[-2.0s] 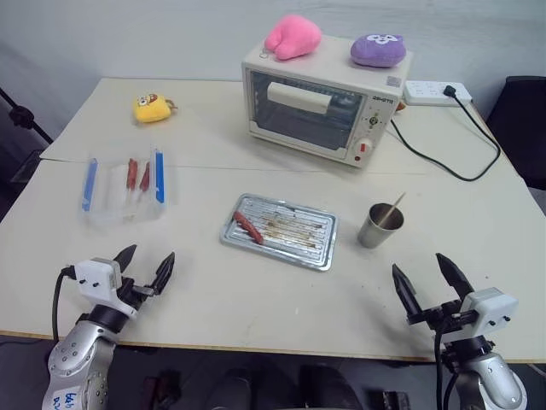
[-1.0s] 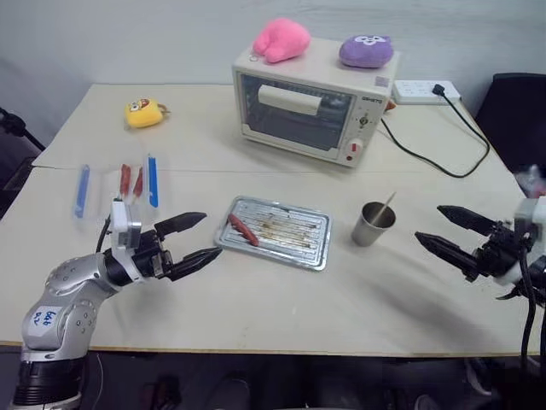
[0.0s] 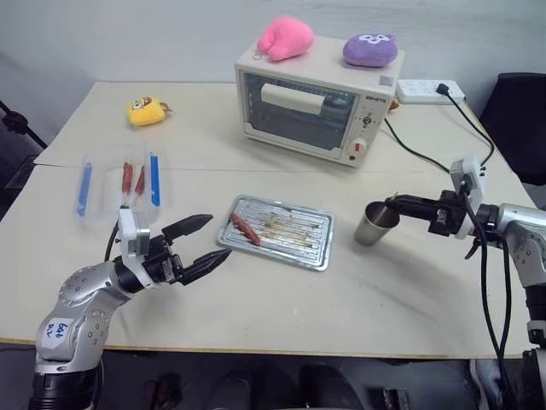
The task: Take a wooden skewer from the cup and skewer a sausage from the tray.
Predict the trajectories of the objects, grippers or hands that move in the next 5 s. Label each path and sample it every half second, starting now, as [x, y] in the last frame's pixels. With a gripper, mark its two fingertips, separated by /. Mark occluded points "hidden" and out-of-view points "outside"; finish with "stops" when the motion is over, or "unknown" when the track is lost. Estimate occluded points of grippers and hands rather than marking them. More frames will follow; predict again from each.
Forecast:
wooden skewer: [381, 215] [370, 174] [318, 166] [284, 183] [225, 203] [166, 223] [154, 223] [156, 221] [157, 218] stops
red sausage: [246, 228] [246, 228] [246, 228] hidden hidden [246, 228] [243, 228] [237, 229] [232, 230] stops
left gripper: [213, 216]/[232, 249] [240, 202]/[257, 236] [278, 178]/[294, 208] [270, 185]/[281, 204] [219, 204]/[228, 216] [169, 223]/[174, 227] [158, 225]/[162, 227] [159, 222]/[163, 225] [160, 220]/[164, 223] [160, 216]/[165, 219] [160, 214]/[165, 217]
right gripper: [385, 203]/[387, 198] [388, 151]/[392, 147] [337, 144]/[342, 141] [339, 172]/[346, 164] [368, 217]/[380, 197] [398, 262]/[414, 231] [358, 265]/[373, 234] [297, 253]/[310, 229] [236, 241]/[247, 223] [224, 238]/[235, 223] [226, 240]/[234, 225]

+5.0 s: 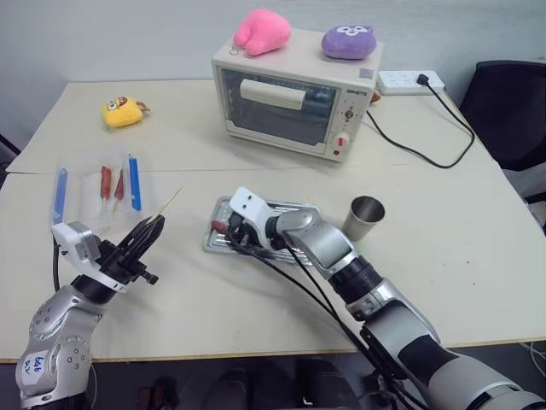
wooden skewer: [157, 214] [155, 211] [156, 211] [157, 210] [159, 208] [176, 225] [220, 270] [230, 268] [240, 267] [249, 266] [252, 265]
red sausage: [231, 233] [232, 232] [231, 232] [230, 232] [231, 231] [287, 249] [327, 275] [326, 273] stops
left gripper: [160, 214]/[165, 217] [160, 211]/[164, 214] [161, 211]/[165, 214] [162, 211]/[166, 214] [162, 208]/[166, 211] [186, 220]/[191, 224] [226, 269]/[229, 276] [232, 267]/[235, 274] [238, 264]/[241, 273] [243, 263]/[246, 272] [246, 263]/[249, 271]
right gripper: [226, 240]/[234, 225] [239, 232]/[244, 220] [234, 235]/[239, 222] [230, 238]/[235, 224] [229, 237]/[234, 224] [288, 255]/[290, 243] [328, 282]/[327, 269] [326, 281]/[325, 267] [324, 279]/[323, 265] [320, 281]/[320, 266] [319, 279]/[318, 265]

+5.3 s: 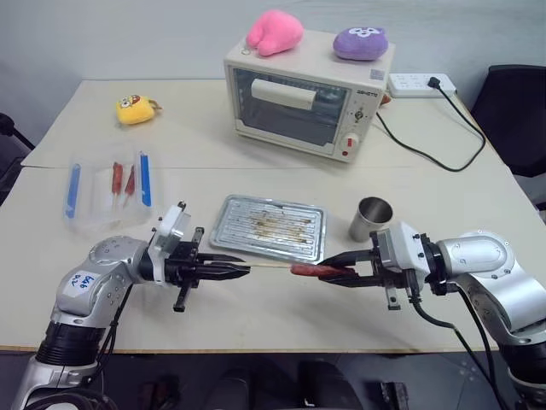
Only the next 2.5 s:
wooden skewer: [253, 265] [257, 266] [263, 264] [207, 221] [83, 164] [115, 181]
red sausage: [322, 271] [307, 267] [304, 265] [247, 202] [86, 137] [111, 163]
left gripper: [247, 262]/[251, 271] [251, 263]/[254, 272] [257, 261]/[260, 270] [209, 221]/[213, 225] [84, 164]/[90, 165] [122, 174]/[140, 187]
right gripper: [318, 278]/[317, 264] [304, 275]/[303, 261] [297, 276]/[295, 252] [352, 261]/[362, 208] [357, 243]/[386, 197] [362, 275]/[381, 227]

